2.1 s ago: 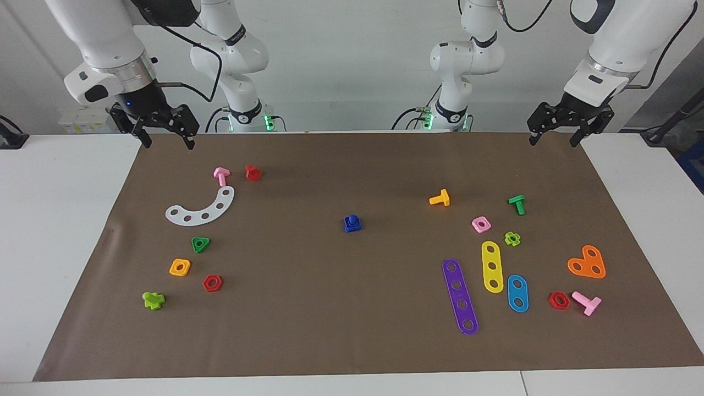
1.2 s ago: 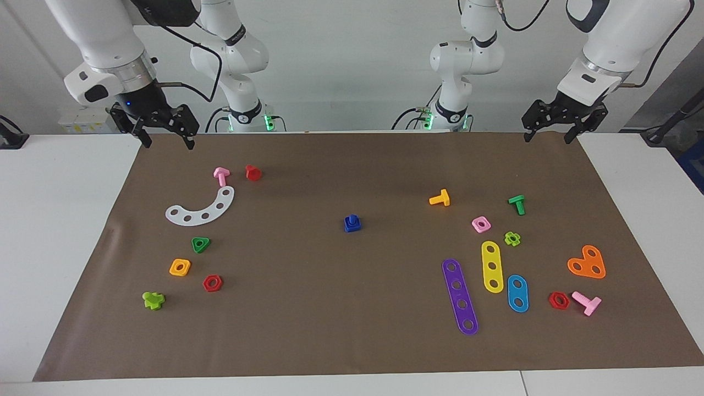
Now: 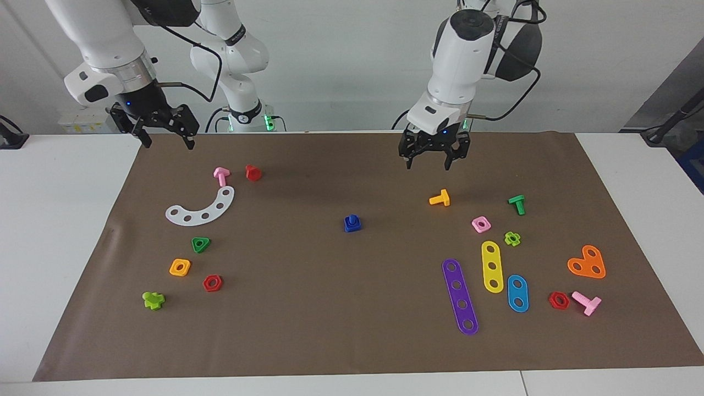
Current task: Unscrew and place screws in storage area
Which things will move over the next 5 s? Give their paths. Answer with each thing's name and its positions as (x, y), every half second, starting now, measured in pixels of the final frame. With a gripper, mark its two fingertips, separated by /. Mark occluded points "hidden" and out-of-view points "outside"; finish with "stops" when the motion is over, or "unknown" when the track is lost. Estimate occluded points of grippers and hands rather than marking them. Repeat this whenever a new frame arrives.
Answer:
blue square nut: (352, 222) (352, 222) (352, 222) (352, 222) (352, 222) (352, 222) (354, 221) (355, 219) (360, 212) (387, 213) (433, 232)
robot's left gripper: (412, 166)/(447, 167) (374, 187)/(406, 186) (351, 201)/(380, 200) (340, 218)/(367, 216) (341, 226)/(367, 224) (344, 227)/(365, 224) (346, 227)/(364, 225) (348, 227)/(362, 224) (350, 217)/(365, 214) (375, 216)/(391, 213) (425, 237)/(440, 236)

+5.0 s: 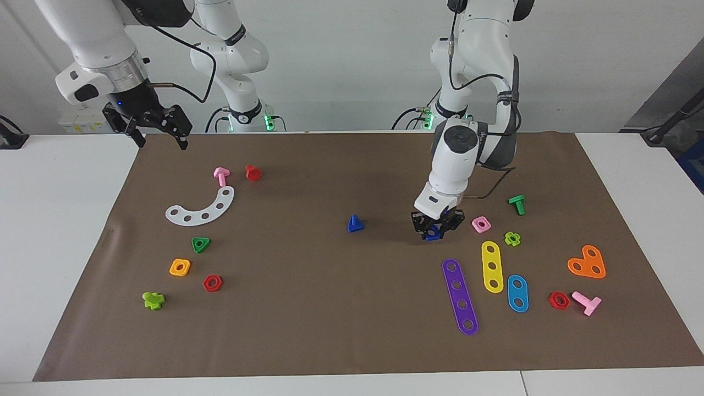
blue square nut: (433, 232) (455, 233) stops
blue triangular-head screw: (355, 224) (355, 224) (355, 224) (355, 224) (355, 224) (355, 224) (355, 224) (355, 224) (353, 217) (310, 215) (241, 226)
robot's left gripper: (425, 237)/(440, 236) (447, 237)/(462, 237) (444, 233)/(475, 233) (487, 203)/(521, 204) (544, 173)/(583, 175) (546, 153)/(586, 156) (544, 139)/(583, 142) stops
robot's right gripper: (144, 144)/(183, 147) (169, 154)/(210, 154) (255, 176)/(293, 174) (321, 202)/(355, 201) (342, 217)/(373, 216) (343, 221)/(369, 219) (349, 222)/(362, 221) (352, 222)/(359, 222) (350, 216)/(356, 216) (303, 209)/(310, 209) (219, 223)/(226, 223)

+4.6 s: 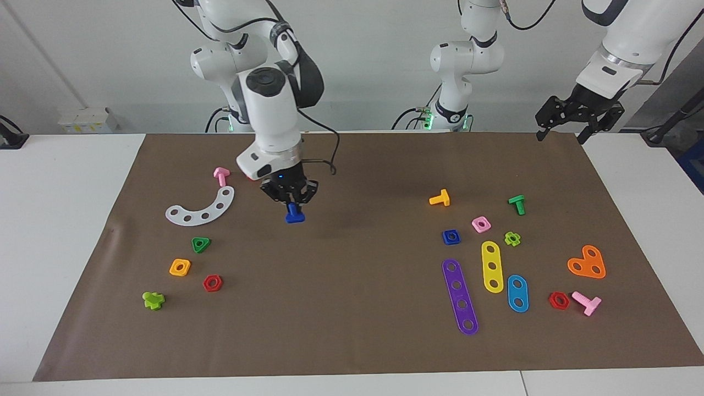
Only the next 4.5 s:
blue triangular-head screw: (294, 215) (220, 230) (230, 233) (238, 234) stops
robot's right gripper: (274, 213)/(281, 214) (216, 225)/(222, 225) (230, 232)/(236, 232) (235, 231)/(241, 231) (221, 230)/(250, 230) (183, 210)/(219, 210) (132, 159)/(169, 164) (131, 125)/(172, 129) (132, 119)/(174, 123) (142, 135)/(183, 139)

